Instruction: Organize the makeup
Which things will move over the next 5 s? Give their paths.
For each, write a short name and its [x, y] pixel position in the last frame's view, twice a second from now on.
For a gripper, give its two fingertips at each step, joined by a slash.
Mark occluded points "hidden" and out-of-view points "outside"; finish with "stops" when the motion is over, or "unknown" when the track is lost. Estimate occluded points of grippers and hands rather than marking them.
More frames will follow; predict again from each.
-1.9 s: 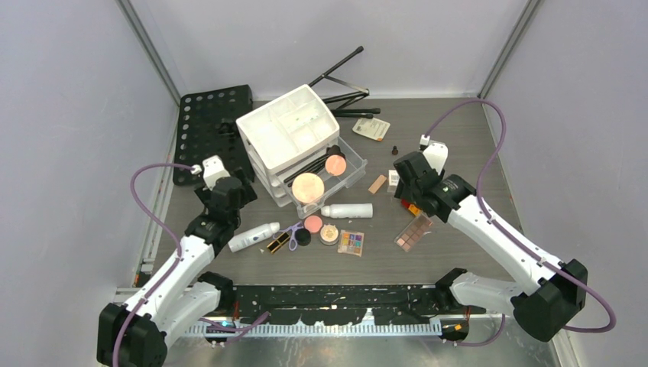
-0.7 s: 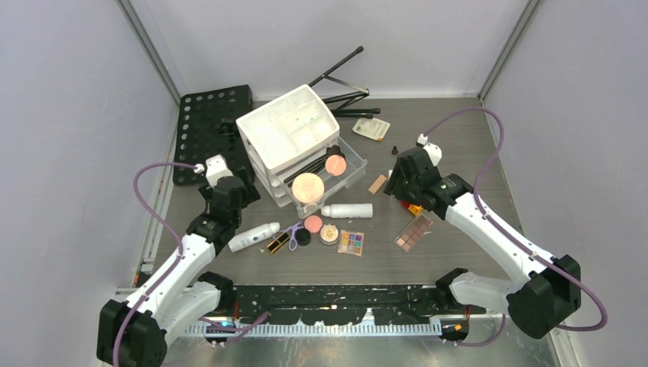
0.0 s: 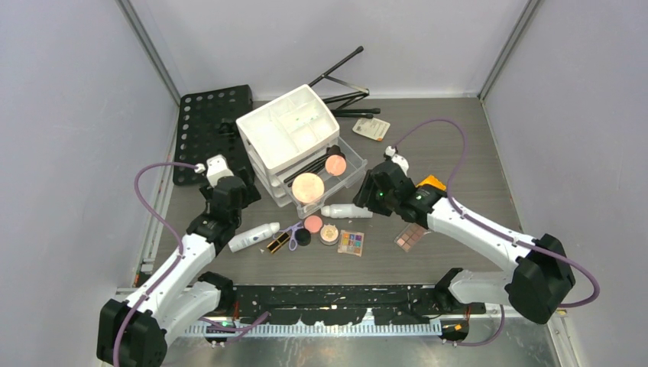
clear plastic drawer: [322, 174] [319, 171] [315, 168] [306, 163] [300, 155] [295, 149] stops
large round peach compact: [308, 188] [306, 184] [302, 181] [291, 175] [286, 167] hidden hidden hidden hidden hidden hidden
small round pink compact: [335, 164] [333, 161] [330, 160] [322, 160] [317, 153] hidden hidden hidden hidden hidden hidden
robot's left gripper: [227, 194]/[251, 184] [227, 194]/[251, 184] [227, 194]/[251, 184] [227, 194]/[251, 184] [227, 194]/[251, 184] [227, 194]/[251, 184] [227, 194]/[251, 184] [227, 194]/[251, 184] [227, 194]/[251, 184] [227, 194]/[251, 184] [213, 175]/[237, 162]
robot's right gripper: [356, 200]/[370, 205] [341, 185]/[355, 190] [334, 185]/[347, 189] [323, 186]/[336, 190] [315, 173]/[328, 176] [307, 170]/[320, 173] [312, 170]/[325, 173] [332, 183]/[344, 187] [320, 177]/[328, 183] [316, 171]/[321, 177] [318, 174]/[323, 180]

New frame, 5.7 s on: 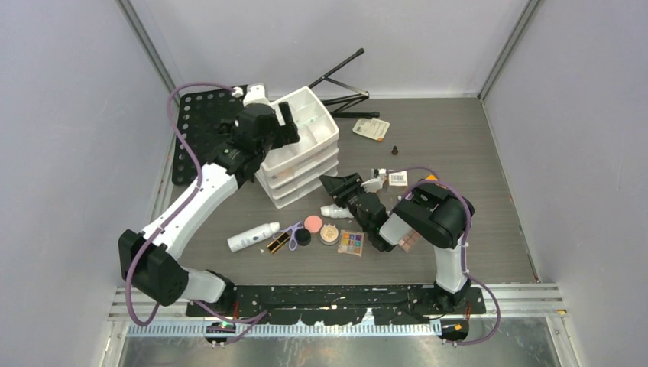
robot's left gripper: [268, 133]/[295, 127] [275, 131]/[301, 126] [278, 129]/[304, 124] [279, 128]/[305, 124] stops
robot's right gripper: [320, 176]/[325, 182] [320, 175]/[324, 181] [311, 171]/[315, 176] [312, 173]/[314, 176] [312, 177]/[313, 177] [310, 174]/[310, 174] [309, 173]/[309, 173] [306, 172]/[306, 172] [305, 171]/[305, 172] [309, 170]/[310, 170] [312, 168]/[313, 169]

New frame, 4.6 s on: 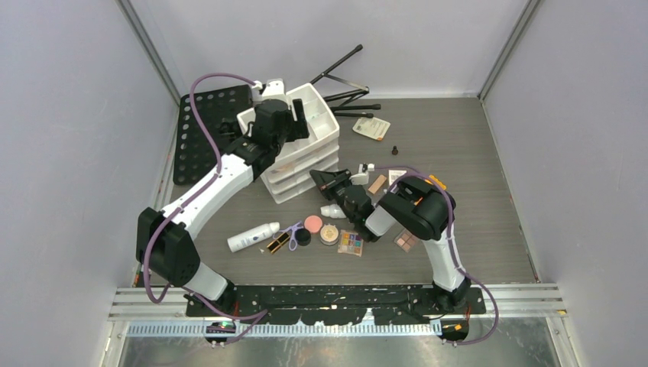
robot's left gripper: [283, 125]/[306, 123] [283, 125]/[305, 123] [282, 123]/[304, 121] [277, 124]/[302, 121] [265, 121]/[290, 116] [274, 120]/[292, 118] [278, 117]/[279, 116] [275, 114]/[276, 114] [265, 124]/[266, 124] [269, 125]/[275, 121] [260, 114]/[285, 106]
robot's right gripper: [311, 170]/[311, 171] [314, 166]/[314, 166] [315, 171]/[316, 174] [314, 172]/[316, 175] [315, 173]/[316, 176] [316, 175]/[317, 178] [316, 176]/[317, 178] [316, 175]/[318, 177] [321, 177]/[322, 179] stops

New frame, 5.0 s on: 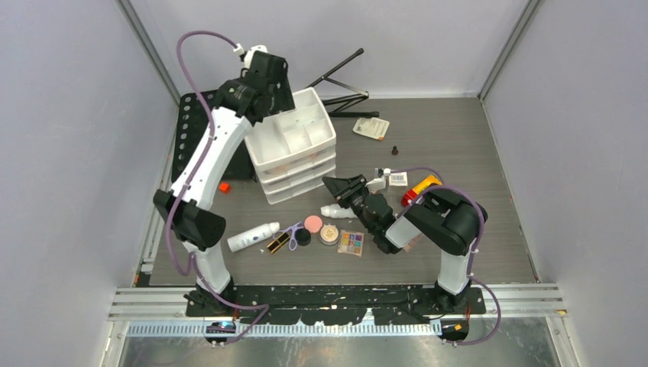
robot's left gripper: [256, 110]/[284, 103] [222, 91]/[253, 97] [244, 90]/[266, 99] [248, 104]/[264, 111] [256, 108]/[267, 113] [267, 113]/[273, 116] [270, 127]/[273, 128] [266, 126]/[268, 127] [258, 123]/[260, 124] stops
robot's right gripper: [323, 177]/[325, 180] [322, 180]/[323, 182] [322, 182]/[324, 184] [322, 183]/[324, 185] [324, 186]/[326, 188] [326, 185]/[328, 187] [338, 188]/[339, 190] [349, 183]/[350, 186] [339, 175]/[341, 178] [326, 163]/[328, 167] [321, 155]/[322, 160]

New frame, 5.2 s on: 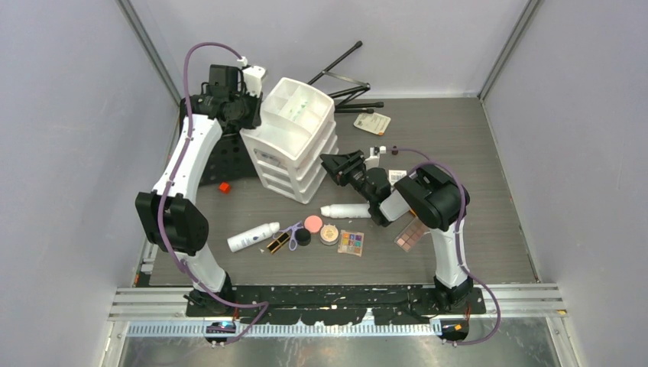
clear plastic drawer: [298, 161] [298, 161] [301, 161] [304, 161] [307, 161] [309, 161] [310, 162] [311, 162] [311, 162] [312, 163] [329, 166]
robot's right gripper: [321, 155]/[322, 162] [320, 151]/[320, 157] [320, 152]/[320, 155] [327, 156]/[327, 159] [342, 155]/[342, 158] [352, 149]/[357, 157] [350, 161]/[360, 169] [339, 147]/[350, 156] [333, 153]/[346, 160] [340, 157]/[354, 162] [362, 161]/[377, 165]

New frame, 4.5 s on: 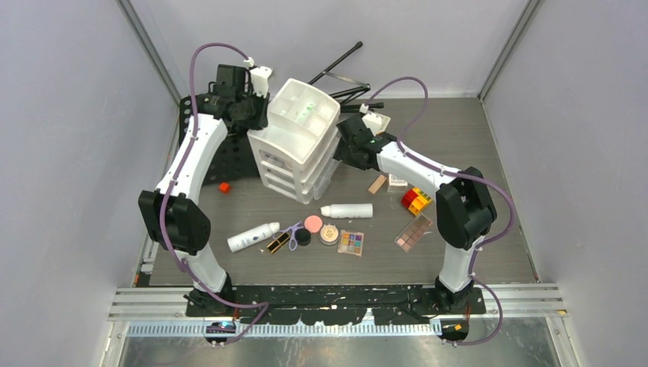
clear plastic drawer: [312, 163] [329, 166] [336, 168] stops
robot's left gripper: [264, 123]/[266, 124] [263, 123]/[266, 124] [263, 123]/[266, 124] [258, 119]/[263, 122] [255, 111]/[273, 119] [245, 96]/[270, 102] [221, 151]/[253, 145] [200, 177]/[229, 163] [202, 181]/[230, 167] [202, 188]/[229, 174] [204, 189]/[231, 176]
robot's right gripper: [341, 157]/[355, 162] [362, 161]/[378, 165] [364, 158]/[379, 163] [374, 147]/[389, 153] [378, 153]/[394, 159] [384, 159]/[403, 164] [386, 176]/[409, 179] [359, 213]/[385, 214] [337, 225]/[361, 225] [330, 230]/[354, 228] [341, 239]/[368, 237]

